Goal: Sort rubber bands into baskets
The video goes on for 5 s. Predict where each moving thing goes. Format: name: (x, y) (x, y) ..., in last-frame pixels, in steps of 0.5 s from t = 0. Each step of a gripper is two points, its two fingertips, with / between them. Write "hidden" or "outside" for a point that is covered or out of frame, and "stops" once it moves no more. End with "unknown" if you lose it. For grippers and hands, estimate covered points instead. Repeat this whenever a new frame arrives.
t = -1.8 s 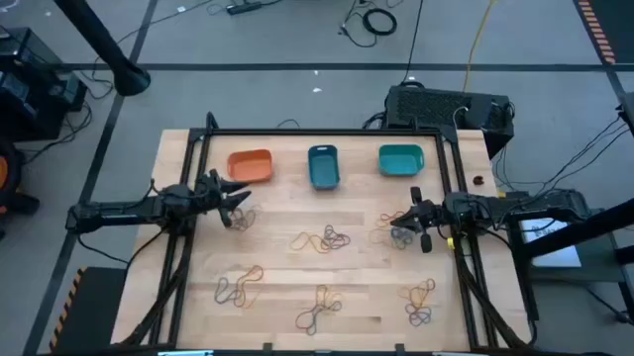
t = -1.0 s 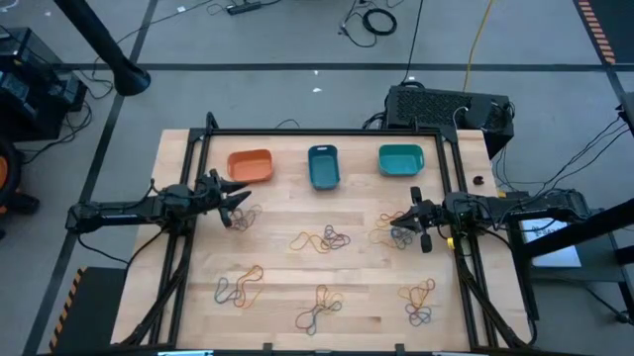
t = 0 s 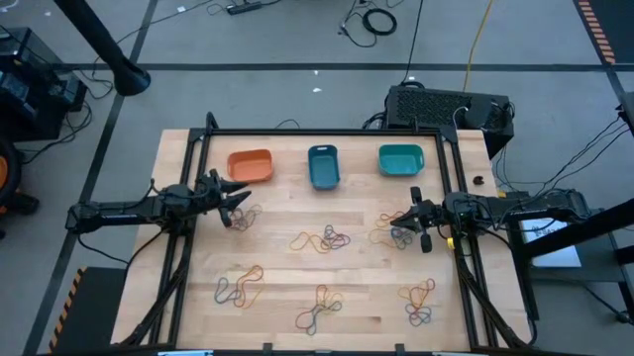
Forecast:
robot's left gripper: (249, 185)/(252, 193) (249, 185)/(252, 193) (249, 185)/(252, 193) (249, 185)/(252, 193) (249, 184)/(251, 192) (250, 190)/(251, 198) (259, 201)/(258, 211) (272, 204)/(271, 215) (273, 214)/(273, 223) (277, 213)/(277, 222) (277, 217)/(277, 226)
robot's right gripper: (390, 224)/(390, 224) (390, 224)/(390, 224) (390, 224)/(390, 224) (390, 224)/(390, 224) (390, 223)/(390, 223) (394, 209)/(394, 209) (384, 213)/(384, 213) (394, 216)/(394, 216) (395, 228)/(396, 227) (408, 231)/(414, 226) (414, 229)/(419, 224)

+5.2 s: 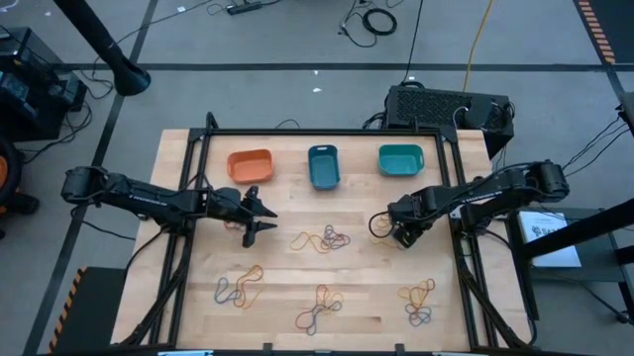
blue rubber band: hidden hidden hidden hidden (343, 178) (322, 166) (321, 167) hidden hidden hidden (324, 175)
robot's left gripper: (278, 216)/(278, 226) (278, 216)/(278, 225) (280, 215)/(279, 224) (280, 215)/(279, 224) (280, 215)/(279, 224) (281, 205)/(282, 215) (271, 191)/(273, 201) (269, 188)/(272, 198) (268, 191)/(270, 200) (264, 195)/(266, 204) (262, 197)/(265, 206)
robot's right gripper: (415, 230)/(420, 225) (415, 235)/(419, 231) (411, 230)/(411, 230) (387, 197)/(387, 197) (342, 167)/(342, 167) (325, 151)/(325, 151) (325, 158)/(326, 157) (322, 164)/(325, 158) (316, 169)/(319, 158) (307, 202)/(308, 190) (329, 241)/(326, 230)

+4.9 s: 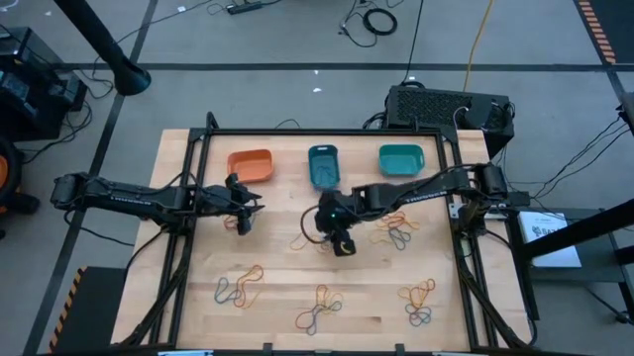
blue rubber band: hidden hidden (336, 236) (336, 236) (336, 236) (335, 236) (333, 235) (329, 231) (323, 214) (321, 179) (321, 170)
robot's right gripper: (325, 238)/(323, 227) (336, 245)/(333, 235) (339, 252)/(336, 241) (338, 255)/(334, 244) (338, 257)/(334, 247) (338, 259)/(334, 249) (333, 247)/(333, 247) (331, 235)/(331, 235) (318, 207)/(318, 207) (320, 170)/(320, 170) (319, 160)/(319, 160)

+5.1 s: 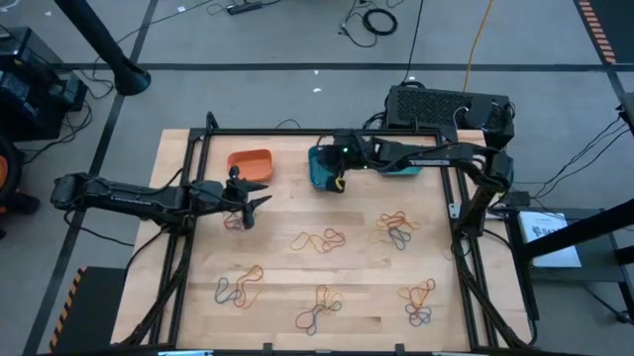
blue rubber band: (399, 238) (399, 238) (399, 238) (399, 238) (399, 238) (399, 238) (399, 238) (399, 238) (399, 238) (396, 236) (386, 230)
robot's left gripper: (269, 186)/(272, 196) (264, 180)/(268, 190) (264, 183)/(267, 192) (264, 183)/(267, 192) (269, 200)/(269, 211) (269, 201)/(269, 211) (269, 201)/(270, 211) (270, 200)/(271, 210) (285, 204)/(285, 214) (293, 207)/(293, 217) (294, 207)/(294, 216)
robot's right gripper: (319, 163)/(319, 163) (319, 167)/(320, 163) (353, 186)/(355, 179) (370, 224)/(371, 216) (345, 263)/(342, 255) (383, 242)/(383, 235) (399, 236)/(402, 230) (392, 237)/(396, 230) (389, 237)/(392, 231) (391, 236)/(392, 234) (369, 224)/(369, 224)

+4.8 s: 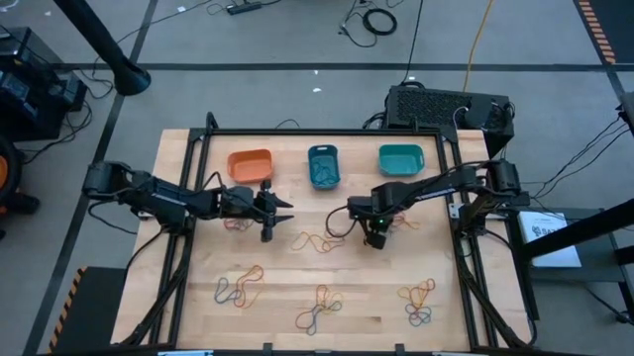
blue rubber band: (386, 230) hidden hidden (323, 171) stops
robot's left gripper: (293, 207)/(294, 216) (294, 207)/(294, 216) (290, 204)/(291, 214) (276, 192)/(278, 202) (276, 191)/(278, 200) (277, 190)/(279, 200) (282, 202)/(283, 212) (282, 227)/(281, 237) (278, 274)/(273, 285) stops
robot's right gripper: (376, 225)/(376, 225) (355, 212)/(355, 212) (322, 177)/(322, 177) (322, 167)/(322, 167) (322, 168)/(323, 164) (320, 196)/(321, 189) (329, 262)/(329, 255) (344, 302)/(346, 296) (390, 329)/(396, 324) (418, 316)/(425, 311) (424, 315)/(429, 309)

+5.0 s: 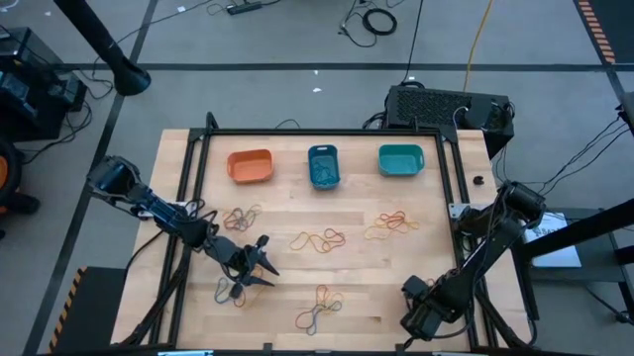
robot's left gripper: (279, 276)/(274, 286) (279, 275)/(275, 285) (279, 275)/(274, 285) (282, 269)/(278, 279) (281, 269)/(277, 279) (277, 250)/(275, 260) (258, 211)/(260, 221) (246, 182)/(251, 191) (249, 177)/(253, 185) (254, 187)/(257, 195) (257, 222)/(255, 230)
robot's right gripper: (424, 315)/(429, 309) (426, 319)/(431, 313) (430, 322)/(430, 322) (433, 300)/(433, 300) (398, 252)/(398, 252) (363, 193)/(363, 193) (330, 153)/(330, 153) (320, 164)/(320, 164) (321, 172)/(321, 171) (320, 171)/(323, 164) (294, 197)/(295, 188)

